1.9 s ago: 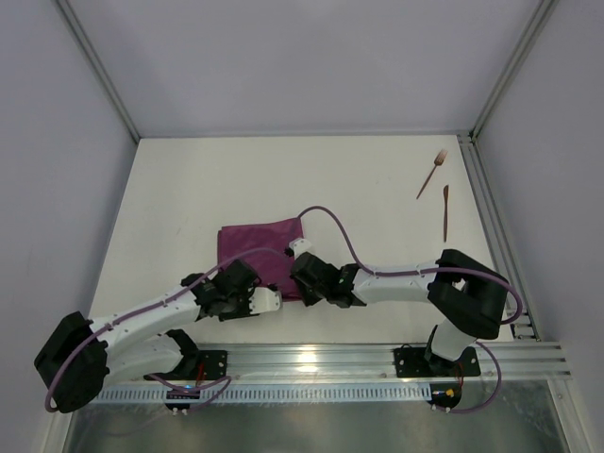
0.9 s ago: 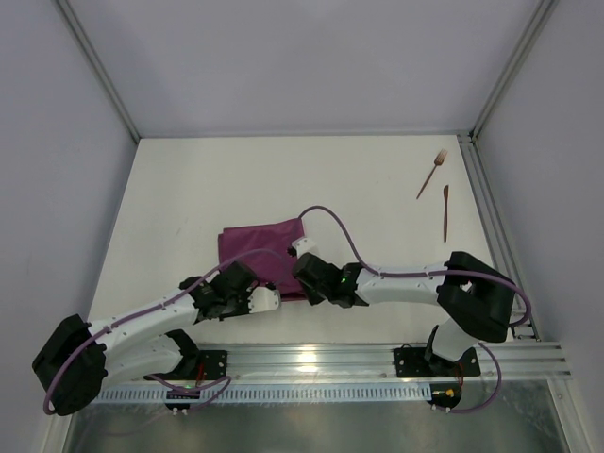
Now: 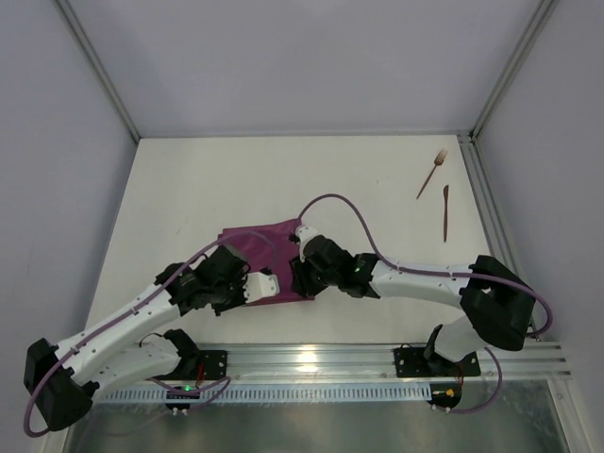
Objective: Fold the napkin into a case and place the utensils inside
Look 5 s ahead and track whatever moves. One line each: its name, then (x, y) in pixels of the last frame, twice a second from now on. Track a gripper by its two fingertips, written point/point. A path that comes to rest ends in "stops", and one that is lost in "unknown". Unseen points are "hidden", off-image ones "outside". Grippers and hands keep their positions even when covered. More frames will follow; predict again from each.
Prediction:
purple cloth napkin: (264, 264) (264, 263) (265, 264) (264, 262) (263, 261) (263, 262) (263, 262) (284, 268) (300, 280) stops
robot's left gripper: (233, 298)/(234, 303) (230, 300)/(232, 304) (230, 300)/(231, 305) (228, 301)/(230, 305) (228, 300)/(230, 305) (224, 295)/(228, 307) (213, 280)/(219, 298) (199, 266)/(211, 284) (221, 254)/(233, 272) (234, 269)/(238, 274) (237, 266)/(242, 271)
robot's right gripper: (293, 288)/(300, 284) (306, 292)/(306, 292) (301, 275)/(301, 275) (292, 242)/(292, 242) (296, 215)/(299, 217) (293, 217)/(303, 220) (294, 221)/(296, 222) (331, 241)/(331, 241) (362, 276)/(376, 283) (320, 218)/(328, 216) (306, 225)/(313, 223)

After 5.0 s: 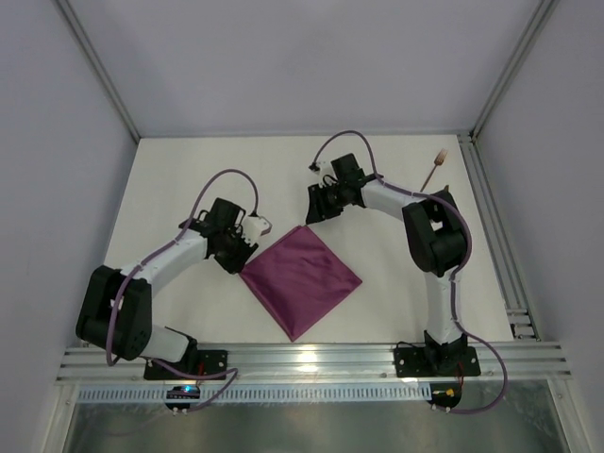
robot's right gripper: (307, 224)/(313, 221) (304, 231)/(308, 229) (304, 231)/(304, 231) (303, 230)/(303, 230) (296, 271)/(296, 271) (294, 319)/(294, 319) (298, 329)/(298, 329) (298, 329)/(298, 329) (298, 333)/(300, 326) (294, 326)/(297, 318) (293, 336)/(297, 326)

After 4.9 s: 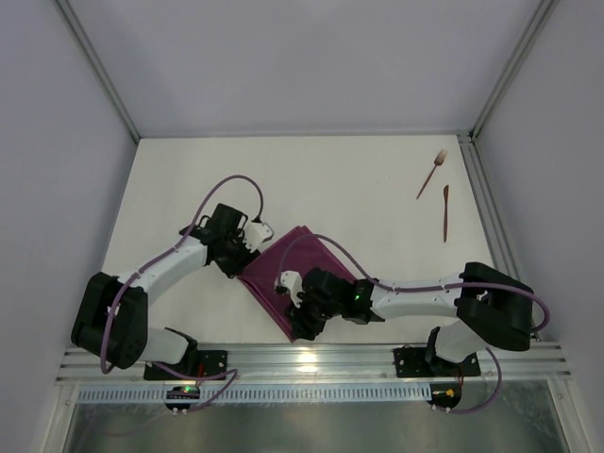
purple cloth napkin: (299, 282) (299, 282) (299, 282) (299, 282) (299, 282) (299, 282) (298, 282) (298, 282) (298, 282) (297, 282) (294, 270)
robot's left gripper: (233, 263)/(240, 272) (231, 263)/(239, 273) (233, 270)/(239, 279) (237, 272)/(238, 273) (237, 275)/(237, 275) (234, 269)/(238, 276) (232, 260)/(239, 272) (246, 259)/(251, 269) (240, 259)/(247, 270) stops
robot's right gripper: (292, 336)/(296, 326) (297, 334)/(299, 331) (296, 333)/(296, 333) (287, 335)/(287, 335) (285, 339)/(285, 339) (283, 339)/(286, 331) (281, 321)/(282, 319) (327, 286)/(334, 284) (353, 288)/(364, 291) (351, 282)/(354, 283) (342, 246)/(344, 246)

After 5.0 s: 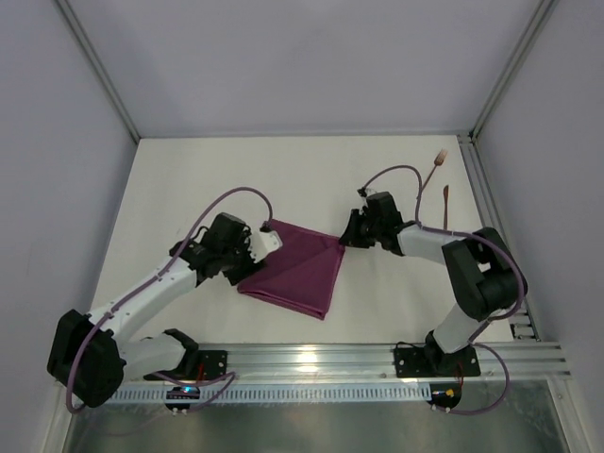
purple cloth napkin: (293, 269) (292, 265) (292, 265) (292, 266) (292, 267) (293, 267) (292, 268) (291, 270) (288, 272) (283, 273) (281, 269)
robot's left gripper: (240, 259)/(248, 274) (277, 284)/(275, 308) (282, 294)/(281, 301) (281, 298)/(281, 298) (280, 288)/(280, 288) (279, 291)/(279, 291) (279, 290)/(279, 290) (278, 288)/(278, 292) (273, 282)/(276, 310) (276, 257)/(286, 291) (283, 258)/(293, 289)
robot's right gripper: (340, 242)/(342, 242) (329, 237)/(339, 237) (335, 235)/(345, 234) (345, 252)/(353, 239) (325, 305)/(330, 282) (317, 318)/(323, 293) (318, 305)/(321, 299) (316, 294)/(316, 294) (312, 283)/(312, 283) (310, 276)/(310, 276) (310, 264)/(310, 264)

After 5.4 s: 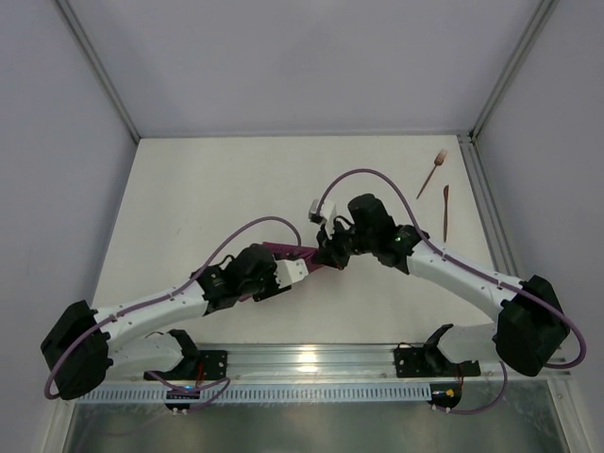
purple cloth napkin: (280, 265) (285, 261) (290, 256) (285, 252) (235, 253) (201, 254) (246, 260) (261, 261) (270, 262) (269, 260) (267, 256)
robot's left gripper: (269, 271)/(274, 285) (249, 267)/(255, 280) (242, 276)/(242, 276) (219, 241)/(219, 241) (153, 195)/(153, 195) (181, 195)/(181, 195) (258, 209)/(258, 209) (276, 216)/(276, 216) (278, 205)/(280, 218) (275, 193)/(281, 217) (250, 198)/(260, 214)
robot's right gripper: (312, 260)/(312, 260) (320, 261)/(320, 261) (321, 261)/(321, 261) (301, 249)/(301, 249) (207, 260)/(207, 260) (213, 261)/(213, 261) (278, 272)/(278, 272) (304, 277)/(305, 277) (310, 287)/(315, 287) (321, 273)/(335, 272) (317, 270)/(325, 269)

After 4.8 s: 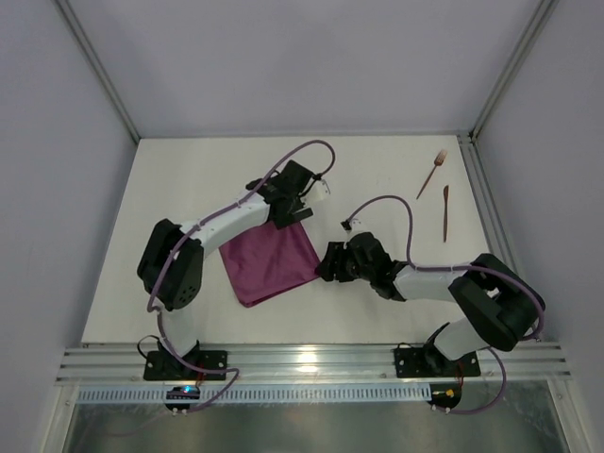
purple cloth napkin: (268, 258) (266, 255) (268, 257) (268, 257) (268, 257) (268, 258) (269, 261) (276, 268) (303, 289) (307, 292) (307, 270)
robot's left gripper: (268, 191)/(279, 216) (221, 222)/(234, 236) (208, 235)/(223, 247) (209, 238)/(226, 251) (209, 268)/(224, 282) (208, 267)/(224, 281) (207, 265)/(223, 280) (216, 260)/(229, 277) (234, 280)/(241, 298) (246, 292)/(248, 303) (250, 234)/(254, 244)
robot's right gripper: (316, 270)/(330, 269) (316, 271)/(321, 270) (315, 285)/(323, 284) (301, 223)/(314, 220) (291, 219)/(303, 217) (288, 217)/(298, 216) (286, 223)/(289, 223) (314, 236)/(314, 236) (351, 274)/(351, 274) (360, 271)/(376, 278) (347, 255)/(366, 256)

